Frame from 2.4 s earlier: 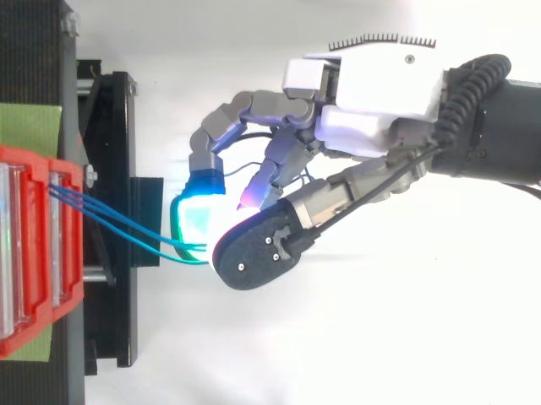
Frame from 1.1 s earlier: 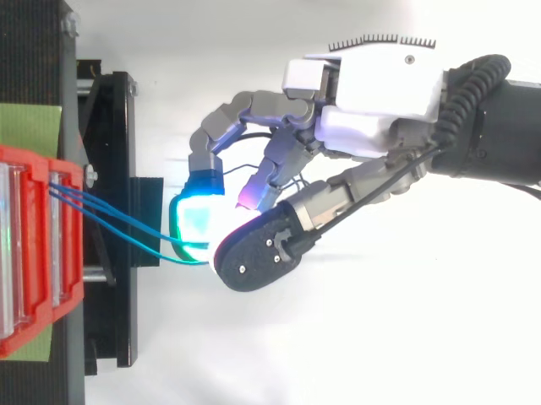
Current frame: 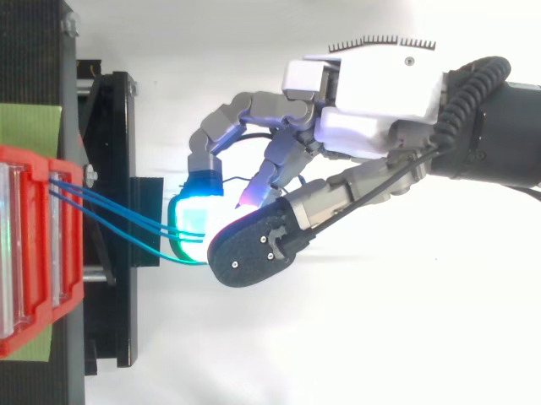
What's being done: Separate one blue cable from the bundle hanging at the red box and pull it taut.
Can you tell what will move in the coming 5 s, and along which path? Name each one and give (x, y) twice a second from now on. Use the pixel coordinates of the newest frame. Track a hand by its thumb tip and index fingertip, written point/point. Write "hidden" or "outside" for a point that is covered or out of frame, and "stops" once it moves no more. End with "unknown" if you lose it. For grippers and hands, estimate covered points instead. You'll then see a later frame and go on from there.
five-fingered robot hand: (214, 267)/(197, 257) (214, 264)/(197, 258) (214, 260)/(196, 258) (214, 257)/(196, 258) (210, 251)/(198, 258) (207, 246)/(200, 258) (216, 267)/(200, 258) (217, 273)/(200, 258) (217, 260)/(200, 257) stops

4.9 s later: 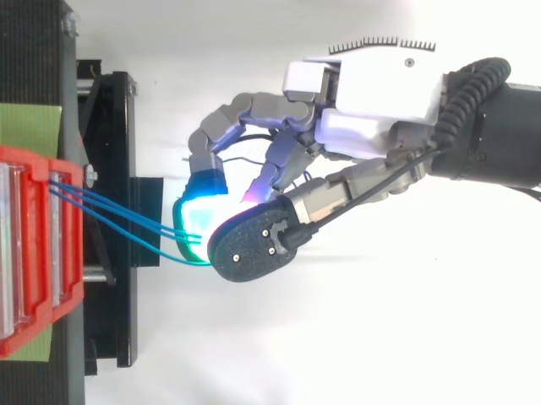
five-fingered robot hand: (214, 262)/(205, 257) (216, 262)/(203, 256) (227, 287)/(194, 257) (218, 273)/(193, 256) (216, 268)/(194, 256) (214, 264)/(195, 257) (211, 260)/(196, 257) (208, 248)/(195, 259) (214, 262)/(195, 260) (211, 262)/(191, 258) (210, 261)/(189, 258)

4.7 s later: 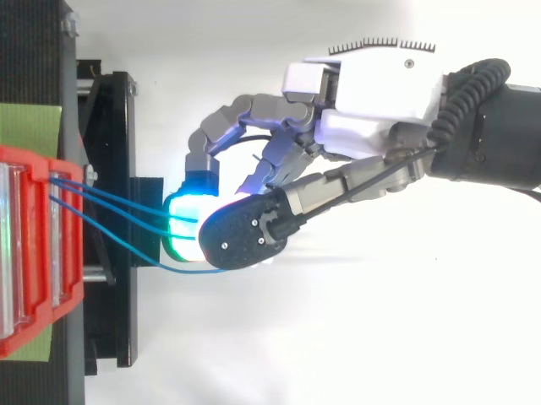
blue cable: (193, 221) (194, 229) stops
five-fingered robot hand: (204, 248)/(188, 256) (215, 270)/(190, 258) (214, 268)/(189, 259) (213, 265)/(189, 260) (215, 269)/(192, 259) (226, 286)/(195, 259) (213, 259)/(196, 260) (214, 266)/(203, 260) (217, 272)/(203, 260) (221, 278)/(201, 259) (223, 282)/(200, 259)

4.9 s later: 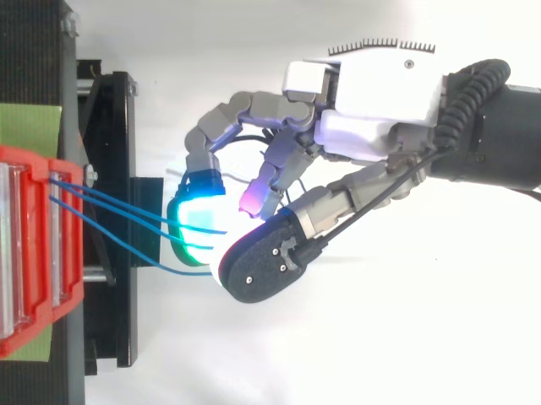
blue cable: (196, 246) (195, 247) (195, 247) (195, 248) (197, 253) (197, 258) (197, 261) (196, 265) (196, 257) (196, 250) (194, 247)
five-fingered robot hand: (223, 283)/(200, 259) (221, 278)/(198, 259) (220, 273)/(196, 260) (219, 275)/(201, 257) (237, 299)/(208, 256) (244, 308)/(208, 256) (238, 301)/(206, 257) (231, 293)/(204, 257) (230, 286)/(197, 257) (230, 279)/(191, 256) (217, 264)/(192, 259)

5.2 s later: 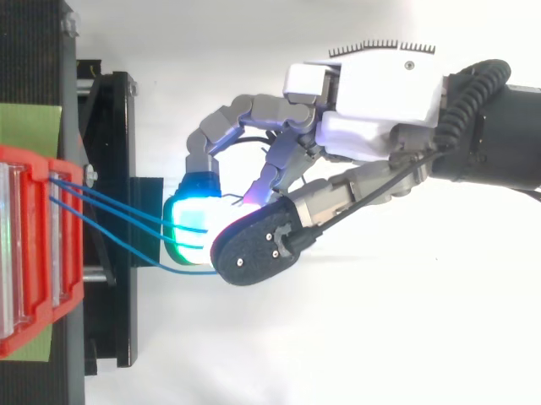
blue cable: (194, 247) (196, 250) (199, 248) (200, 245) (200, 242) (200, 246) (200, 248) (200, 249) (200, 254) stops
blue cable: (191, 273) (191, 276) (190, 271) (185, 275) (179, 285) (175, 289) (172, 288) stops
five-fingered robot hand: (216, 266)/(192, 260) (222, 274)/(194, 265) (233, 287)/(203, 264) (235, 286)/(208, 262) (231, 277)/(211, 259) (242, 291)/(210, 258) (243, 290)/(206, 257) (238, 284)/(207, 256) (249, 299)/(206, 256) (226, 245)/(198, 256) (224, 251)/(205, 256)

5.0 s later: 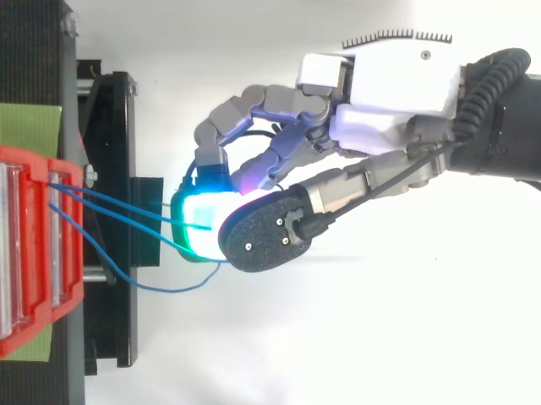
blue cable: (200, 227) (200, 224) (199, 222) (198, 221) (195, 219) (180, 197) (176, 193) stops
blue cable: (198, 256) (198, 253) (197, 252) (195, 252) (191, 253) (180, 221) (176, 210) stops
blue cable: (171, 291) (176, 294) (171, 290) (168, 287) (169, 284) (168, 277) stops
five-fingered robot hand: (224, 251)/(205, 256) (221, 251)/(205, 254) (221, 249)/(205, 253) (223, 249)/(209, 252) (233, 248)/(219, 246) (222, 232)/(208, 215) (217, 230)/(202, 208) stops

